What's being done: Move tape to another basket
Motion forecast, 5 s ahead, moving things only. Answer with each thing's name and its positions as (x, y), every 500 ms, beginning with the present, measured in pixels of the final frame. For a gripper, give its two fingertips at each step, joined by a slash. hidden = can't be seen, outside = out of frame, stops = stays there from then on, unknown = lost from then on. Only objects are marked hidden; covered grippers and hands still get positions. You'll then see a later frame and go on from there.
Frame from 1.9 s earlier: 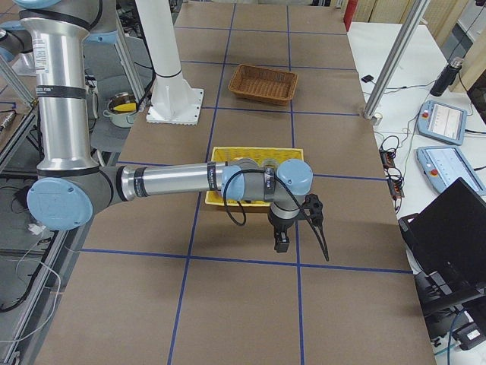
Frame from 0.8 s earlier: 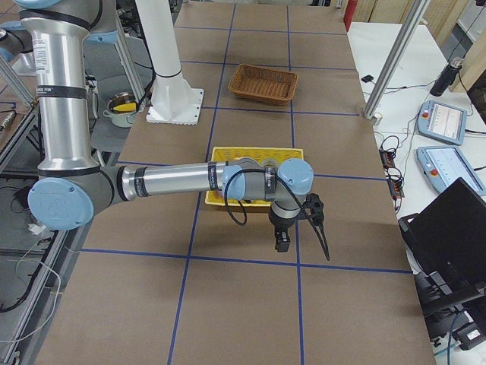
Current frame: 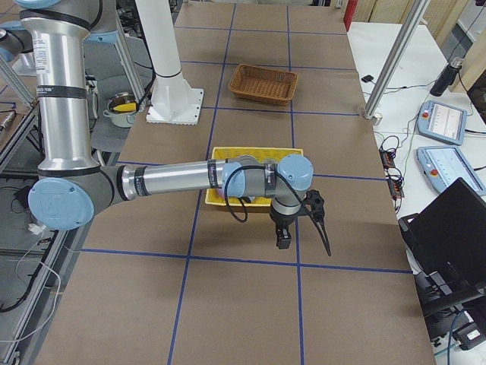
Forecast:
robot's left gripper: outside outside outside outside outside outside outside outside outside outside outside/(291, 1)
robot's right gripper: (275, 218)/(280, 244) (290, 203)/(299, 227) (297, 174)/(309, 194) (283, 148)/(295, 165) (276, 153)/(286, 169) (272, 159)/(282, 175) (272, 168)/(282, 183) (273, 172)/(278, 180) (271, 159)/(273, 163) (279, 135)/(281, 139) (285, 103)/(286, 107)

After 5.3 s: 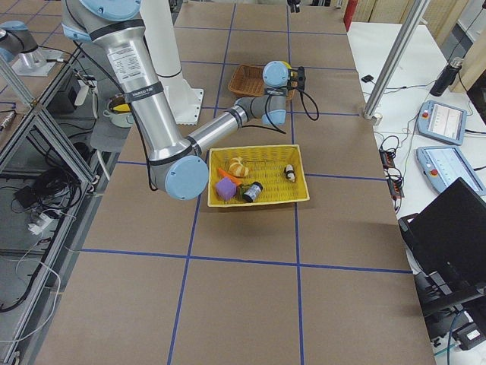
yellow tape roll: (280, 71) (269, 55) (259, 39) (258, 35) (256, 30) (256, 28) (256, 29) (256, 29) (255, 30) (258, 36) (263, 50)
robot's left gripper: (292, 10)/(297, 11) (291, 27)/(300, 22) (284, 30)/(295, 21) (275, 26)/(287, 12) (267, 22)/(279, 5) (260, 26)/(272, 9) (258, 27)/(270, 11) (261, 25)/(266, 17) (262, 24)/(265, 20) (263, 28)/(266, 24) (267, 47)/(269, 44)
robot's right gripper: (280, 86)/(280, 91) (262, 62)/(262, 67) (258, 48)/(258, 53) (256, 40)/(256, 45) (256, 38)/(255, 43) (255, 38)/(255, 43) (255, 39)/(255, 44) (255, 38)/(254, 44) (254, 34)/(253, 53) (263, 56)/(266, 78) (290, 79)/(295, 101)

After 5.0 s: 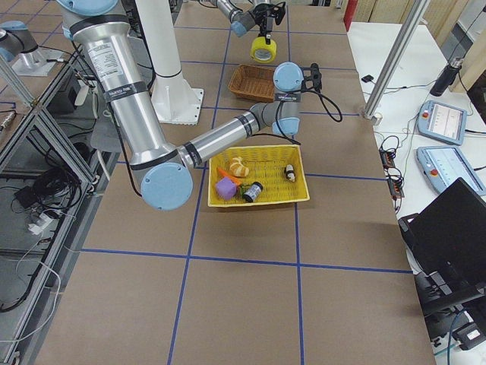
yellow tape roll: (264, 50) (261, 50) (256, 58) (255, 67) (257, 73) (259, 80) (258, 84) stops
robot's left gripper: (267, 47)/(269, 44) (264, 50)/(265, 50) (257, 60)/(257, 61) (256, 72)/(256, 73) (259, 78)/(259, 80) (261, 77)/(262, 82) (277, 53)/(277, 63) (289, 14)/(290, 24) outside/(287, 4) outside outside
robot's right gripper: (290, 78)/(295, 101) (311, 101)/(317, 123) (322, 137)/(333, 156) (309, 165)/(323, 184) (301, 177)/(313, 198) (297, 182)/(307, 204) (291, 193)/(300, 217) (289, 197)/(297, 221) (287, 196)/(294, 221) (283, 195)/(289, 221) (281, 199)/(286, 225)

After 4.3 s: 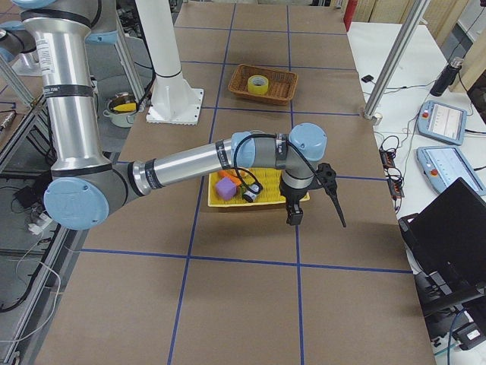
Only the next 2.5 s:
robot's left gripper: outside outside outside/(278, 1) stops
robot's right gripper: (284, 196)/(290, 221) (283, 196)/(289, 222) (278, 205)/(282, 231) (279, 221)/(281, 247) (280, 225)/(282, 252) (280, 226)/(282, 252)

